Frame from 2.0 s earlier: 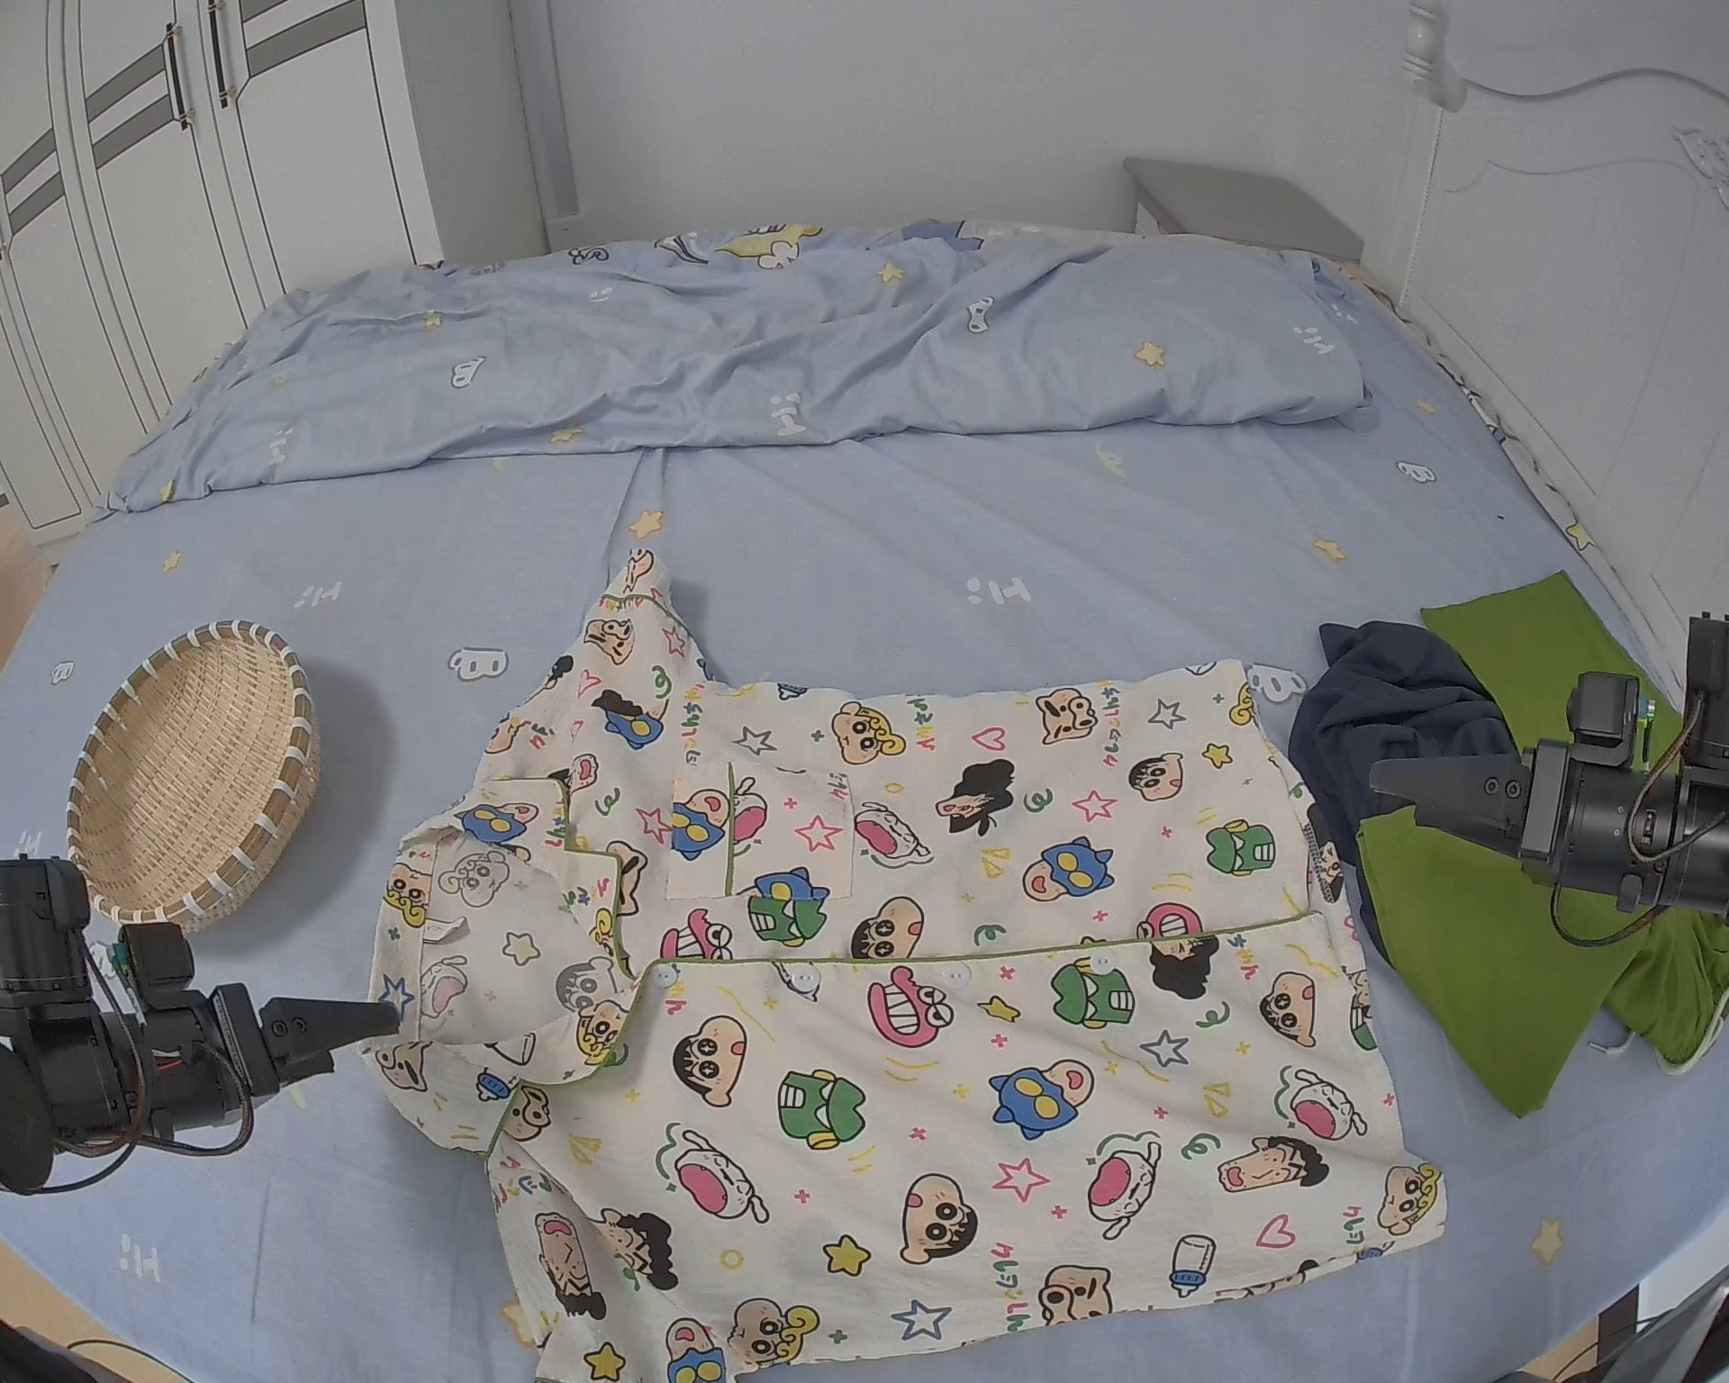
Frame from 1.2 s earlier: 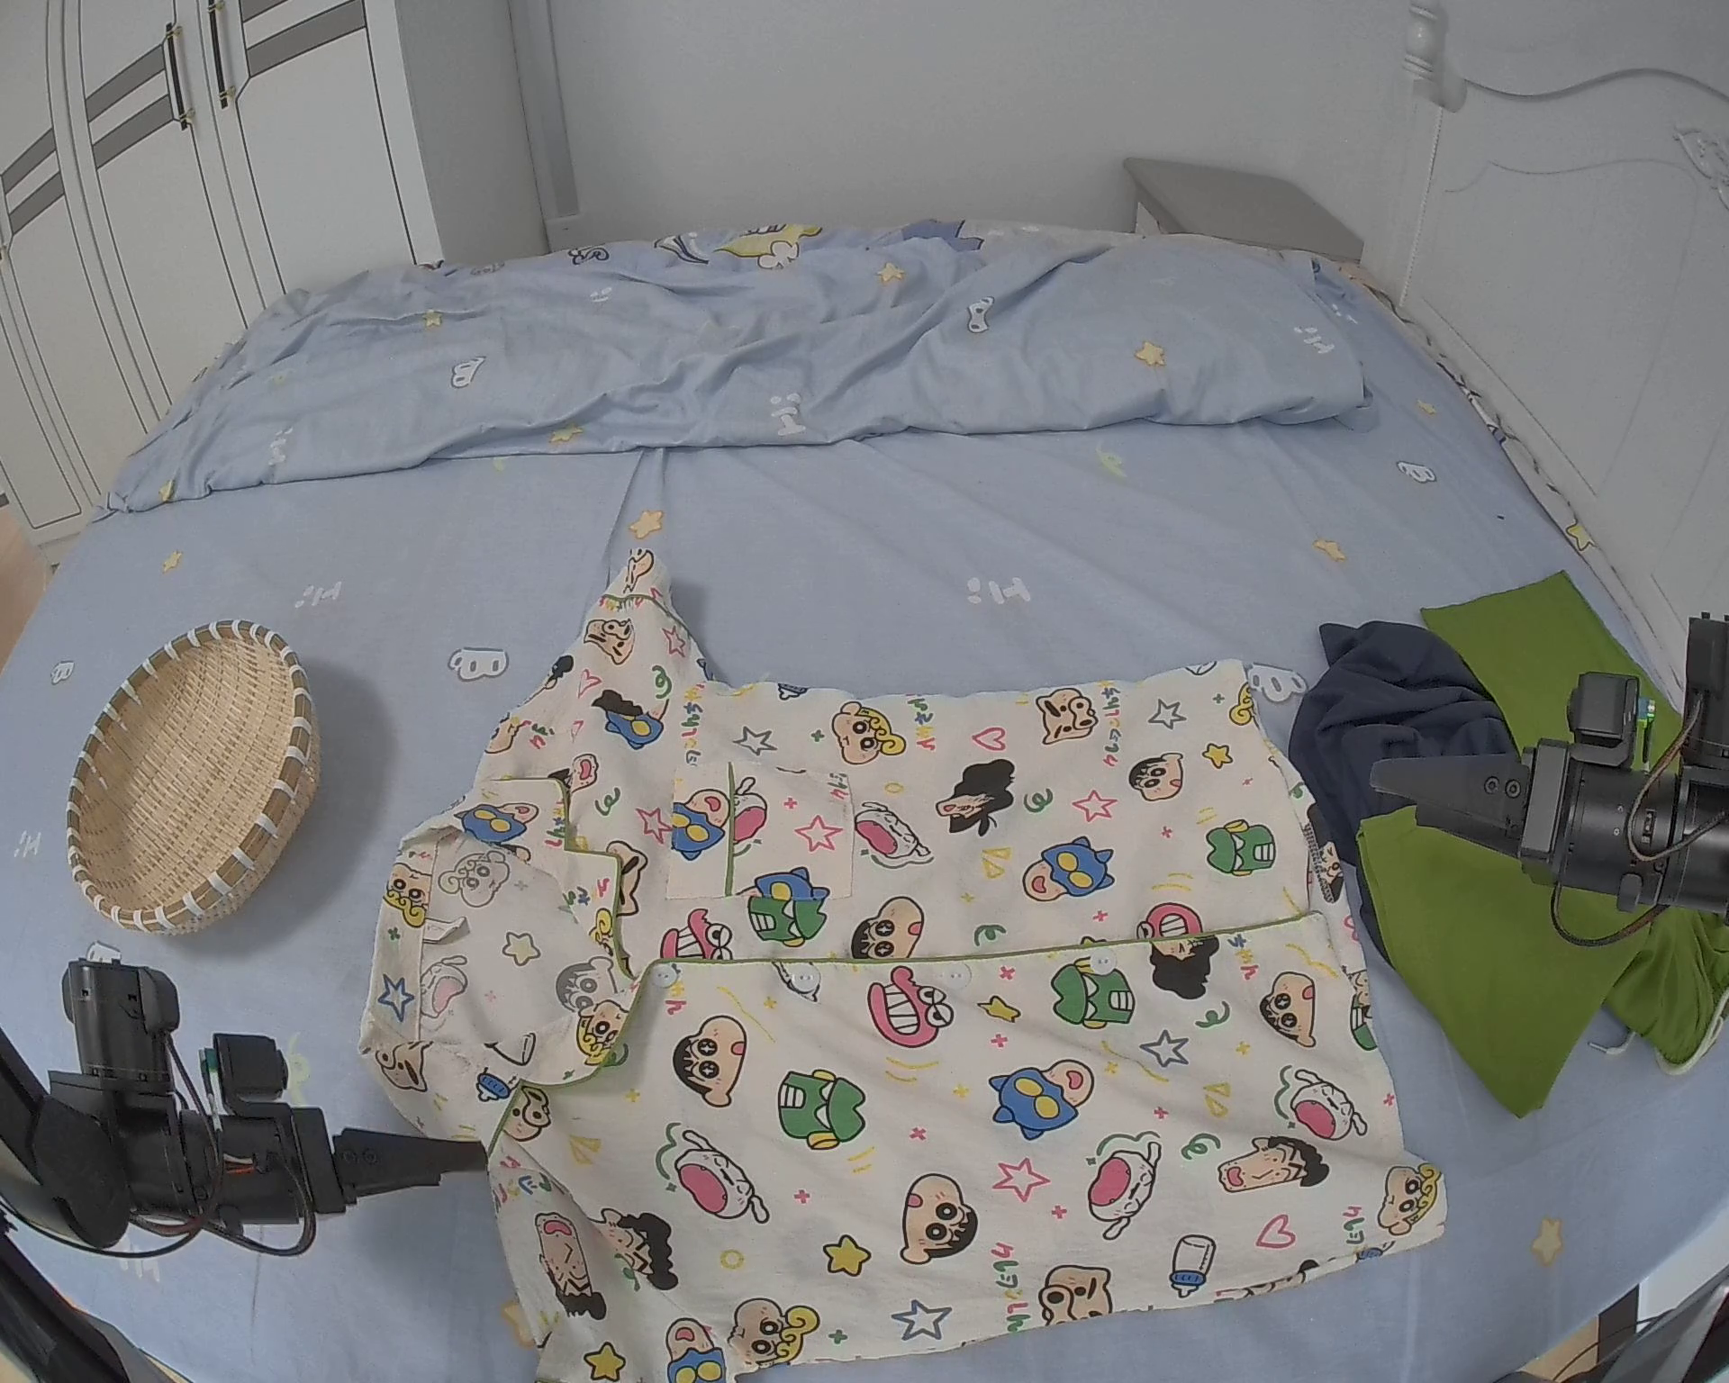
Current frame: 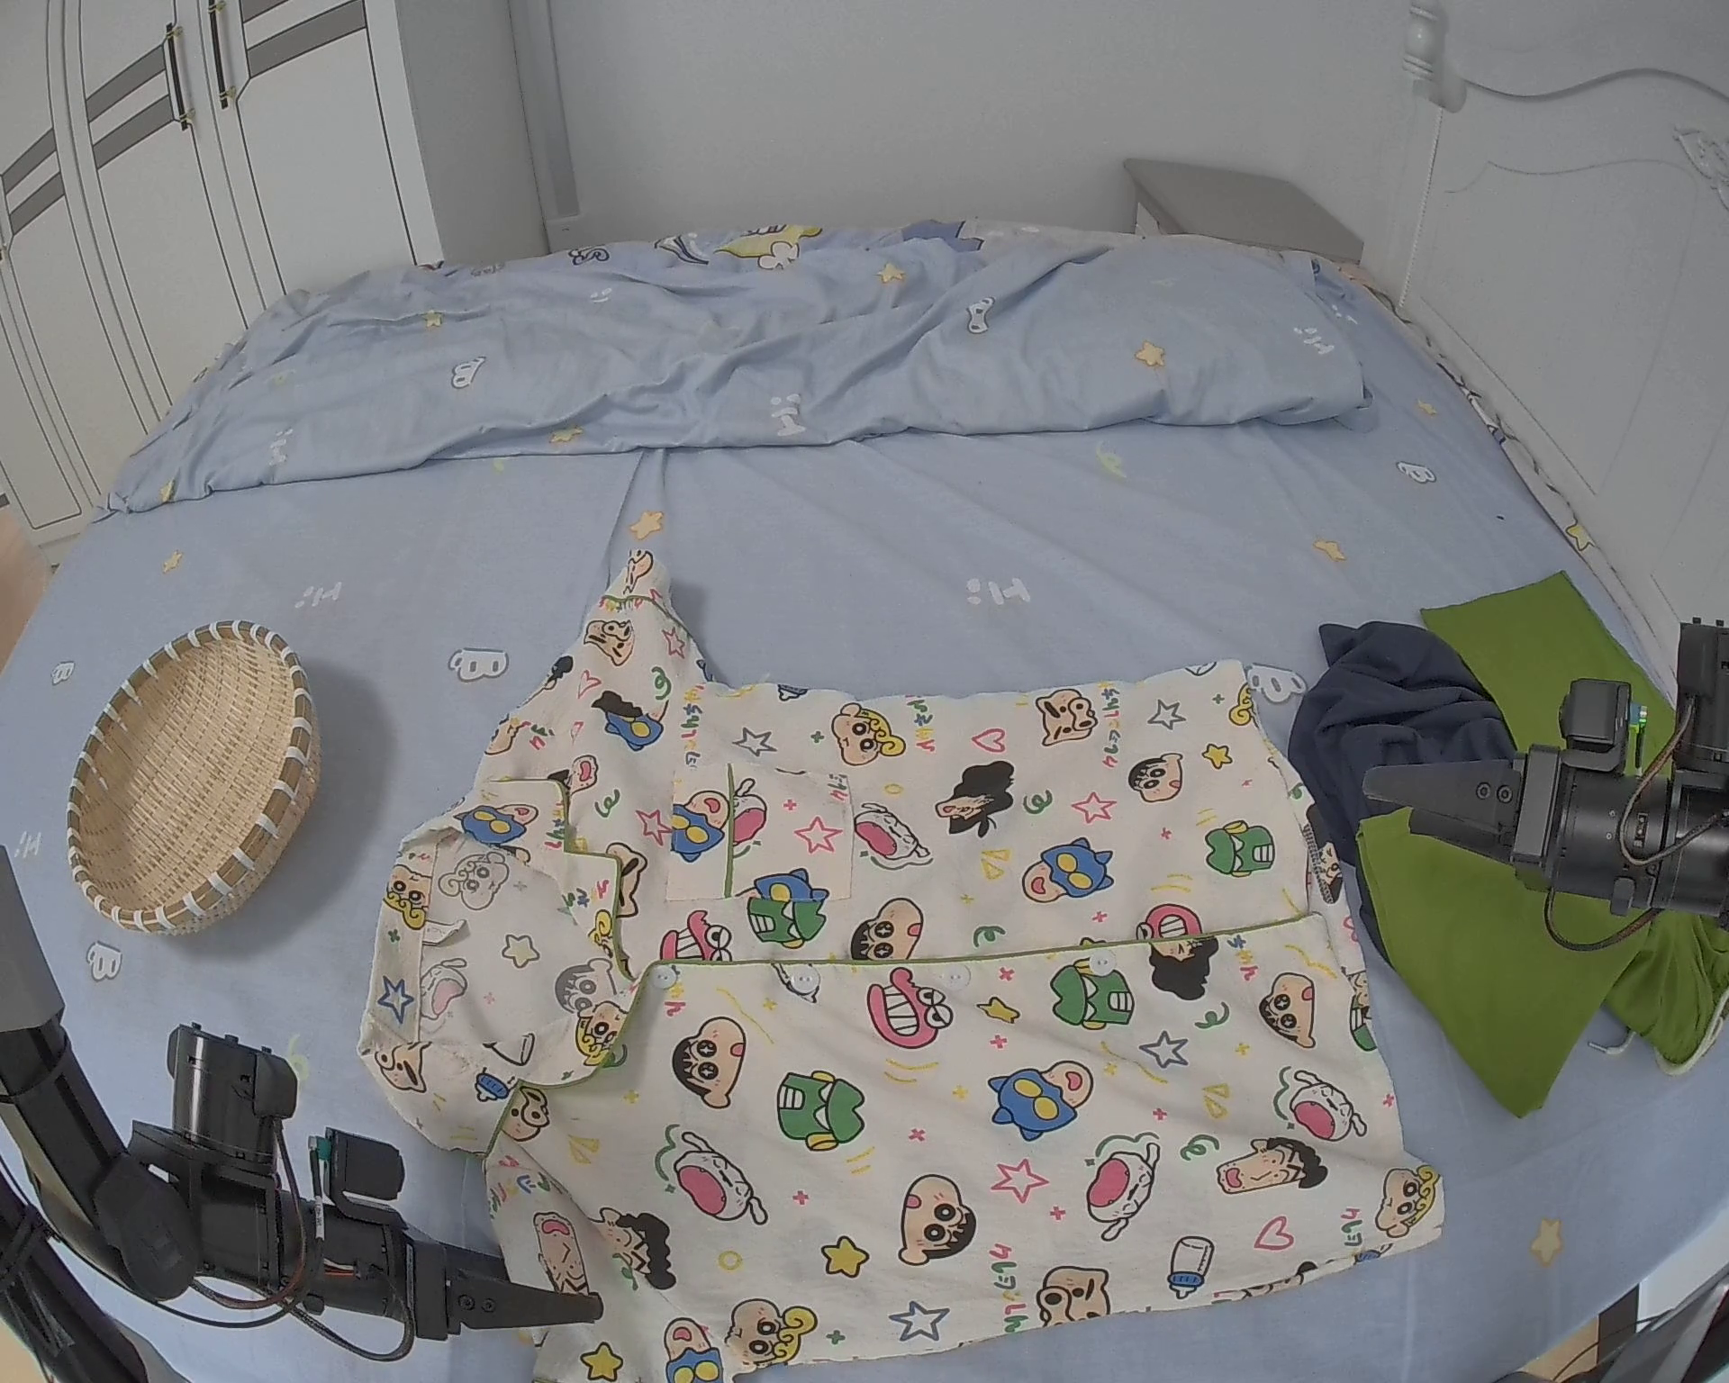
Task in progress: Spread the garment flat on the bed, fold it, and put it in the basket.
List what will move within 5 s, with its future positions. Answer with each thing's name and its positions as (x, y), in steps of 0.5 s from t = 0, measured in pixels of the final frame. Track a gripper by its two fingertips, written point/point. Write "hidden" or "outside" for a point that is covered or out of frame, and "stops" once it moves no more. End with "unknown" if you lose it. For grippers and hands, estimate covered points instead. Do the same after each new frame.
robot's left gripper: (516, 1265)/(585, 1302) (513, 1243)/(580, 1282) (480, 1210)/(548, 1244) (536, 1303)/(604, 1350) (528, 1353)/outside (497, 1275)/(573, 1311) (502, 1237)/(581, 1273) (525, 1240)/(583, 1265) (525, 1254)/(530, 1255) (501, 1237)/(506, 1239) (506, 1290)/(510, 1293)

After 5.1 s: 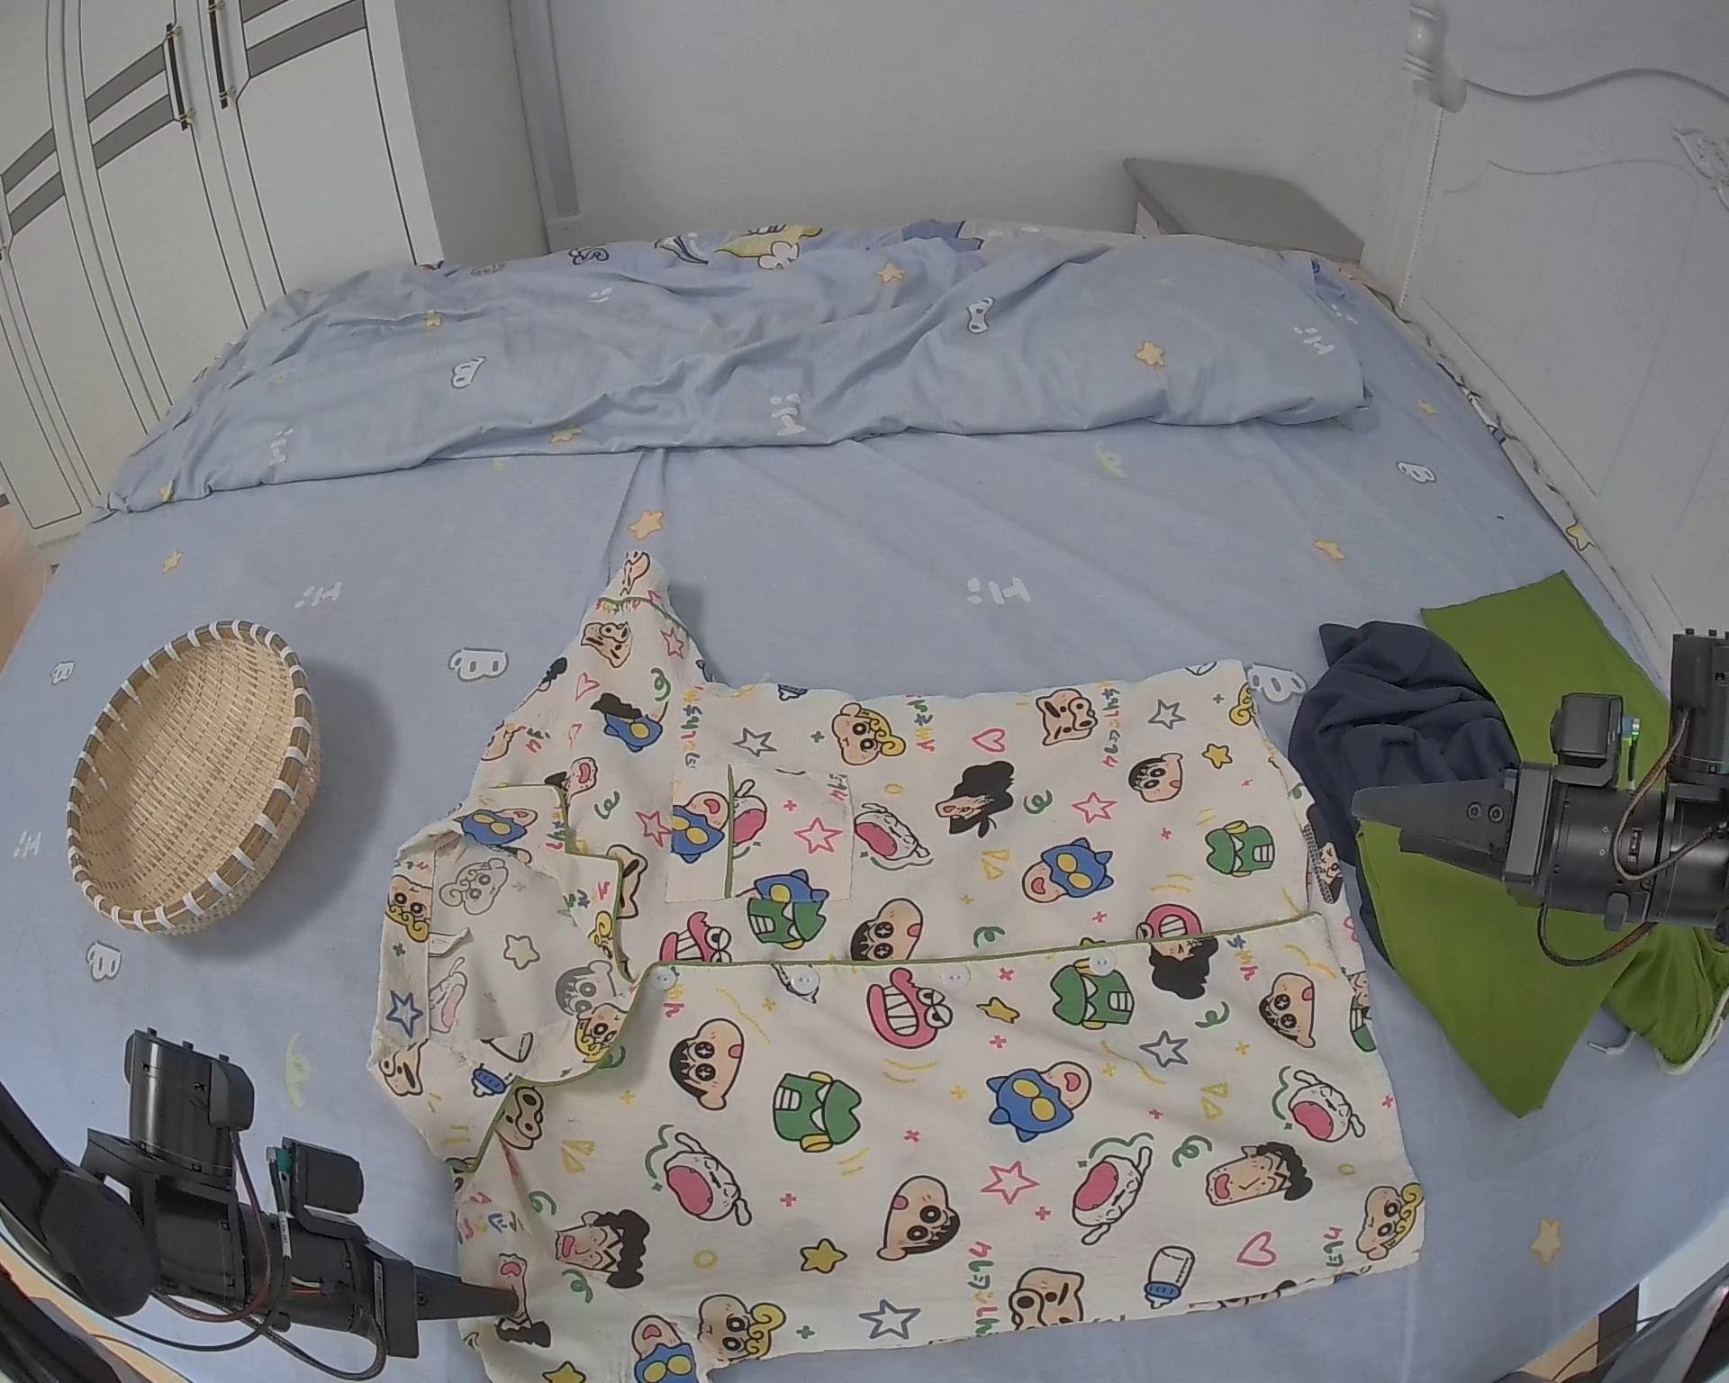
robot's left gripper: (501, 1290)/(505, 1292) (480, 1269)/(487, 1272) (432, 1262)/(514, 1293) (434, 1262)/(511, 1286) (424, 1239)/(499, 1259) (417, 1203)/(479, 1216) (442, 1241)/(496, 1258) (447, 1254)/(501, 1269) (480, 1283)/(483, 1284) (468, 1266)/(471, 1267) (454, 1244)/(457, 1245)
robot's right gripper: (1350, 805)/(1395, 835) (1351, 807)/(1395, 837) (1351, 806)/(1395, 836) (1357, 842)/(1400, 867) (1385, 1020)/(1429, 1037) (1389, 1163)/(1435, 1164) (1388, 1173)/(1434, 1173) (1387, 1174)/(1434, 1173) (1387, 1175)/(1433, 1175) (1375, 1246)/(1427, 1243) (1360, 1311)/(1420, 1291)

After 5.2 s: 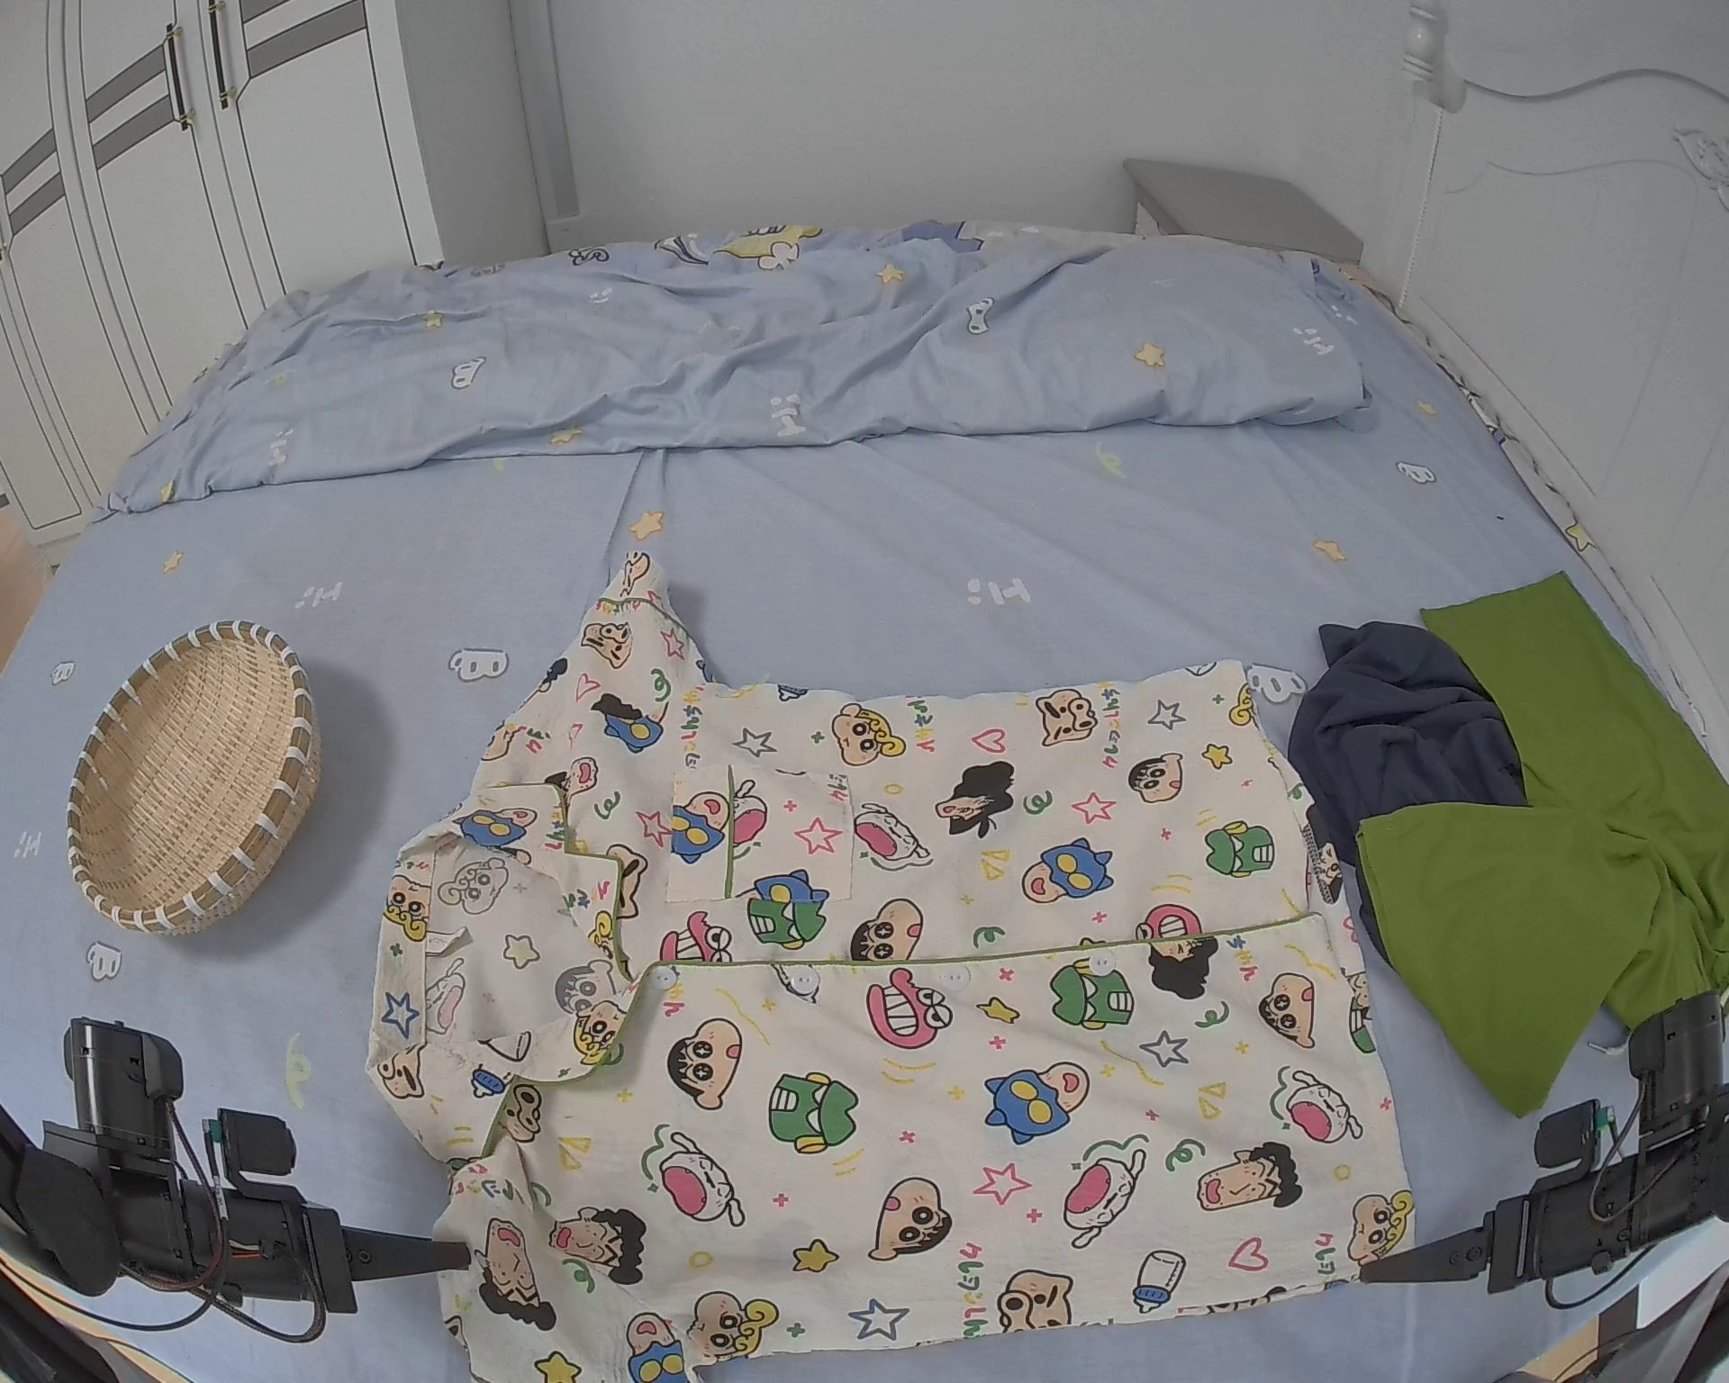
white cartoon-print pajama shirt: (881, 1013) (881, 1013) (881, 1013) (881, 1013) (881, 1013) (880, 1012) (879, 1011) (875, 1001) (869, 977) (862, 954) (860, 928)
robot's left gripper: (454, 1244)/(457, 1245) (455, 1245)/(458, 1246) (454, 1246)/(458, 1247) (454, 1248)/(457, 1249) (453, 1247)/(456, 1249) (453, 1246)/(456, 1247) (442, 1234)/(445, 1235) (429, 1217)/(432, 1219) (413, 1130)/(415, 1129) (399, 1068)/(401, 1068) (384, 993)/(386, 992)
robot's right gripper: (1357, 1273)/(1417, 1258) (1328, 1283)/(1378, 1271) (1335, 1280)/(1386, 1273) (1333, 1263)/(1383, 1261) (1359, 1272)/(1362, 1272) (1362, 1269)/(1365, 1269) (1354, 1253)/(1357, 1253) (1357, 1219)/(1360, 1218) (1361, 1151)/(1363, 1151) (1366, 1060)/(1369, 1060) (1356, 1010)/(1359, 1011)

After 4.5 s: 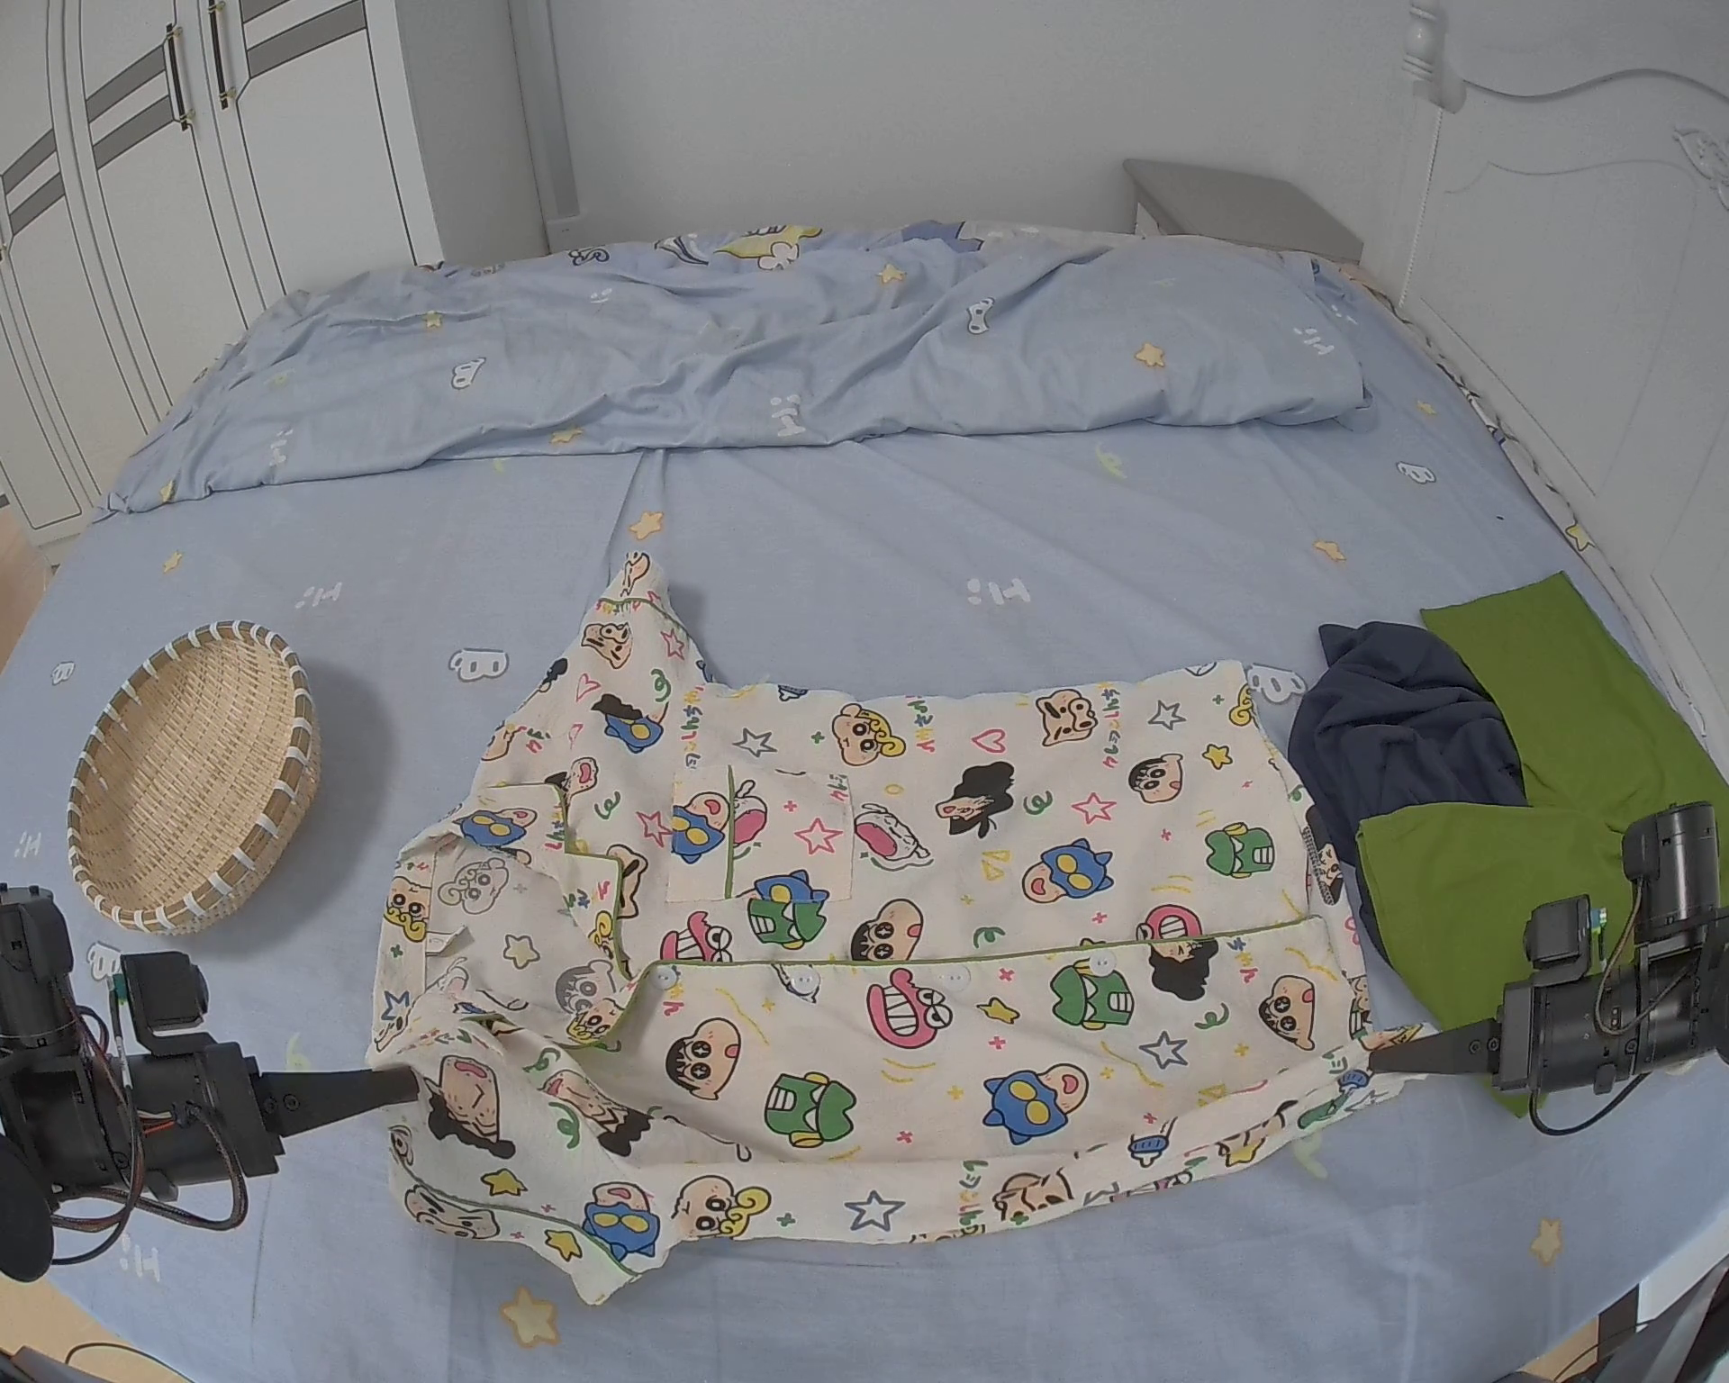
white cartoon-print pajama shirt: (862, 954) (860, 928) (859, 912) stops
robot's left gripper: (399, 1068)/(401, 1068) (384, 993)/(386, 992) (403, 969)/(404, 967) (407, 954)/(409, 952) (406, 971)/(443, 936) (399, 914)/(425, 867) (365, 901)/(384, 859) (512, 1041)/(558, 1075) (668, 1019)/(769, 1040) (758, 1129)/(883, 1138) (754, 1123)/(889, 1127)
robot's right gripper: (1366, 1060)/(1369, 1060) (1356, 1010)/(1359, 1011) (1332, 972)/(1335, 973) (1327, 975)/(1329, 976) (1307, 977)/(1338, 989) (1295, 985)/(1334, 1002) (1286, 988)/(1325, 1004) (1294, 975)/(1331, 990) (1308, 956)/(1345, 967) stops

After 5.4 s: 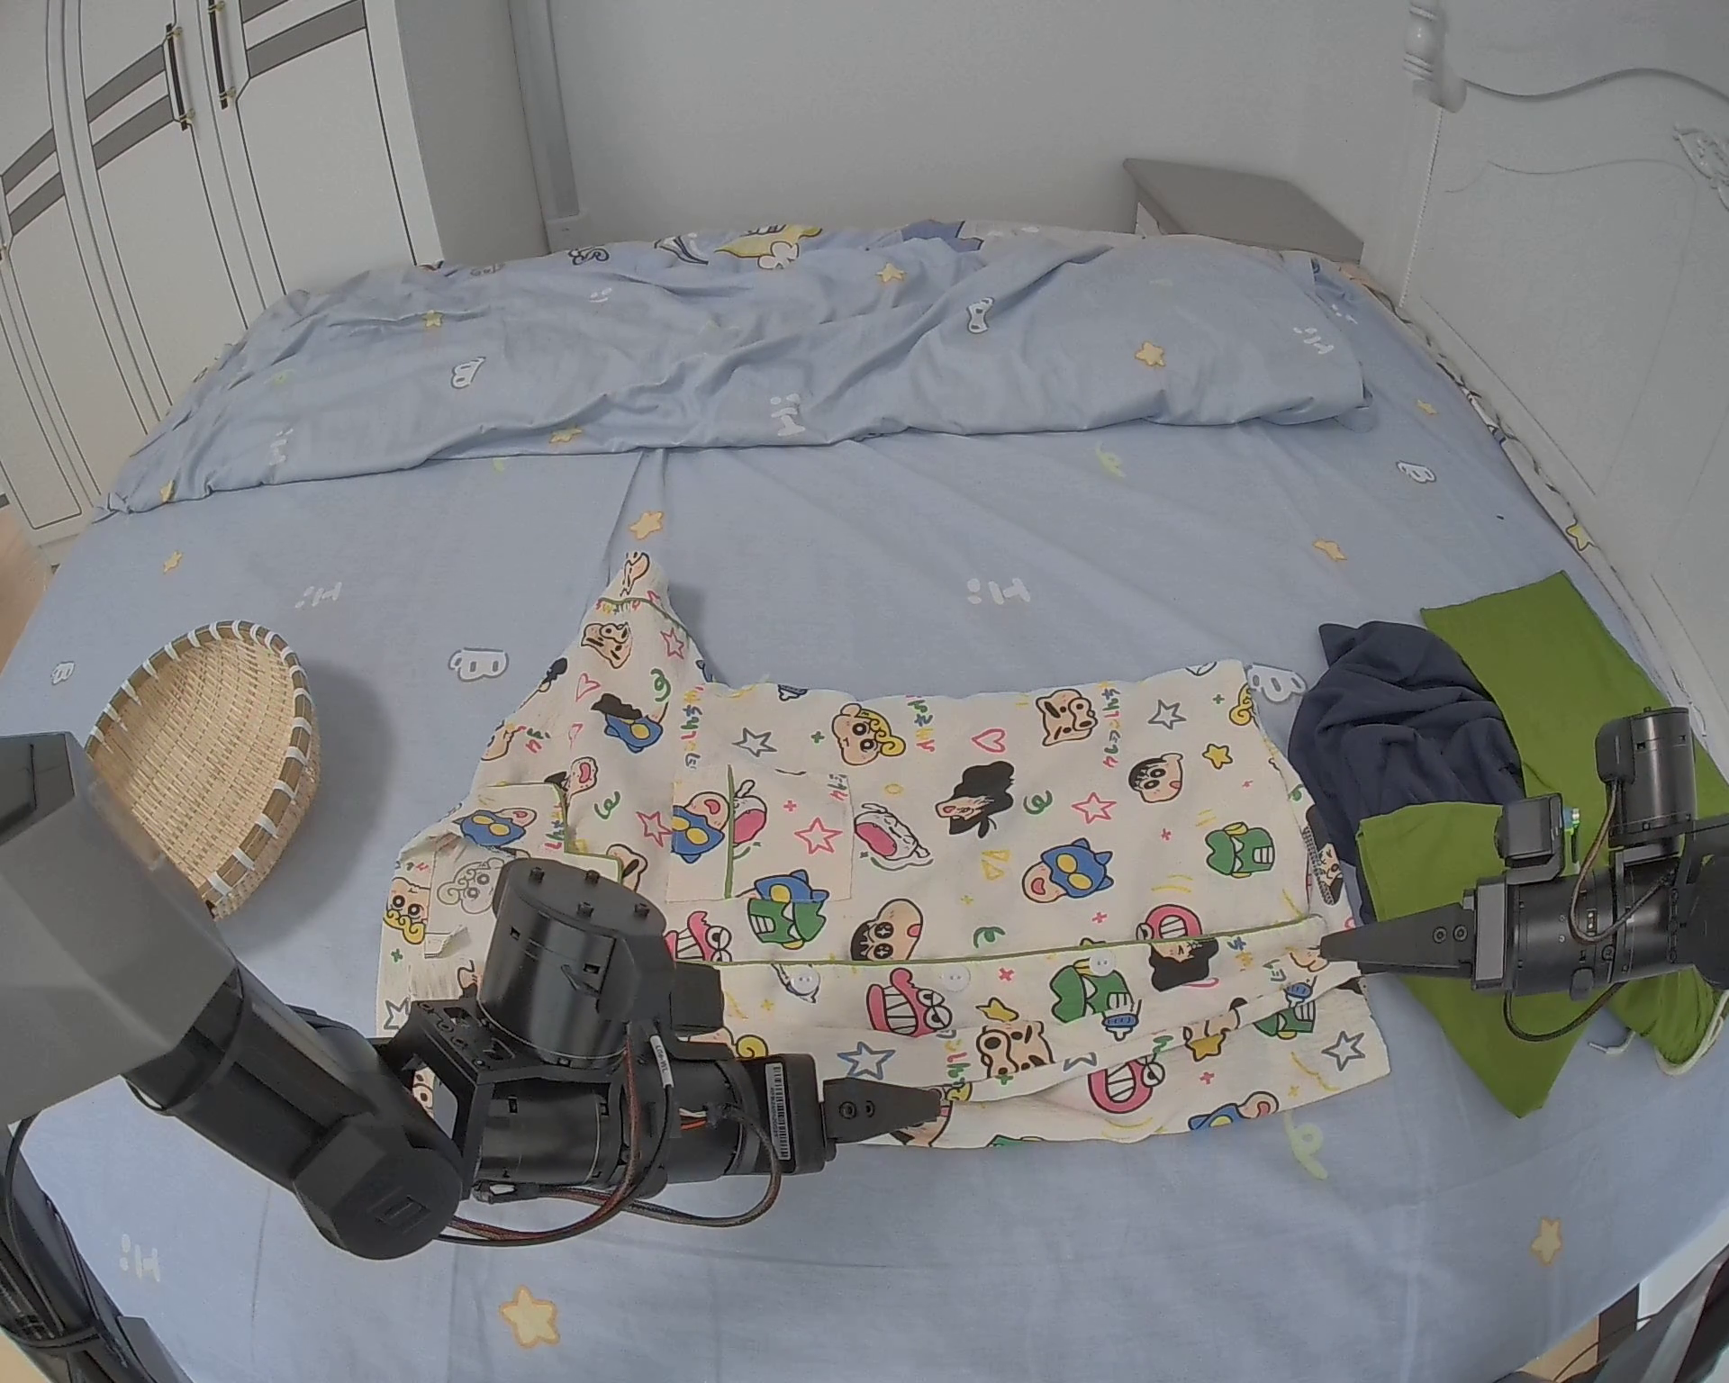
robot's left gripper: (792, 1105)/(924, 1094) (791, 1042)/(920, 1021) (785, 991)/(909, 962) (760, 962)/(881, 926) (774, 962)/(896, 928) (756, 933)/(877, 894) (678, 1019)/(807, 994) (513, 1017)/(621, 981) (500, 932)/(598, 884) (503, 888)/(591, 836) (493, 853)/(574, 793)
robot's right gripper: (1318, 949)/(1353, 959) (1318, 951)/(1353, 960) (1307, 970)/(1343, 975) (1239, 1042)/(1284, 1030) (1226, 1043)/(1280, 1037) (1271, 1031)/(1323, 1033) (1267, 955)/(1314, 961) (1261, 929)/(1305, 934) stops

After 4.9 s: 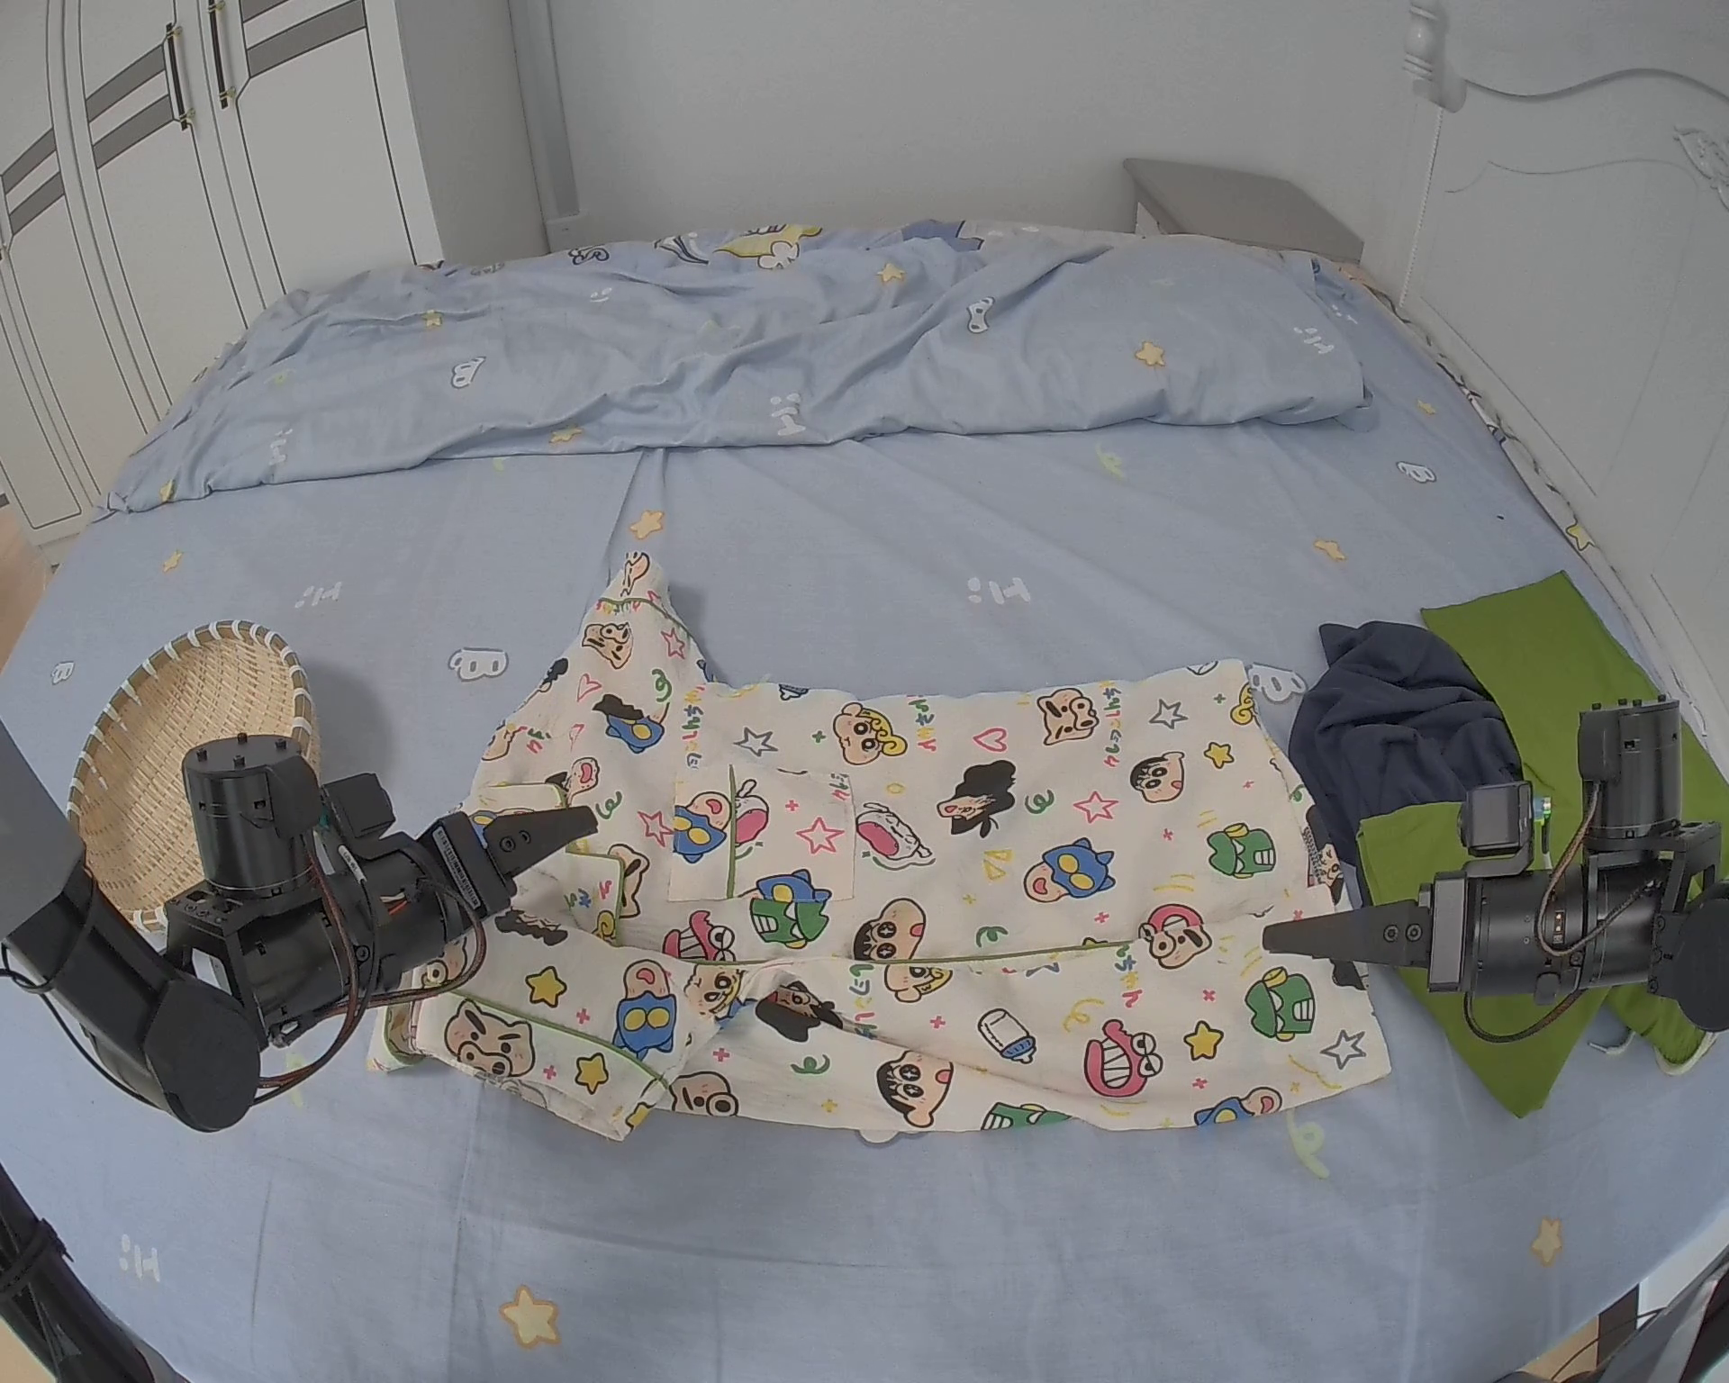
robot's left gripper: (497, 866)/(579, 808) (548, 882)/(629, 826) (602, 968)/(693, 927) (576, 892)/(658, 842) (585, 910)/(663, 858) (560, 867)/(625, 794) (446, 963)/(490, 890) (387, 1031)/(427, 967) (384, 1078)/(418, 1008) (363, 1073)/(404, 1016) (371, 1073)/(402, 1017)
robot's right gripper: (1261, 940)/(1304, 943) (1256, 946)/(1300, 947) (1257, 944)/(1301, 945) (1258, 945)/(1302, 945) (1261, 941)/(1305, 943) (1261, 940)/(1304, 942) (1264, 938)/(1306, 941) (1240, 974)/(1283, 970) (1234, 983)/(1277, 977) stops

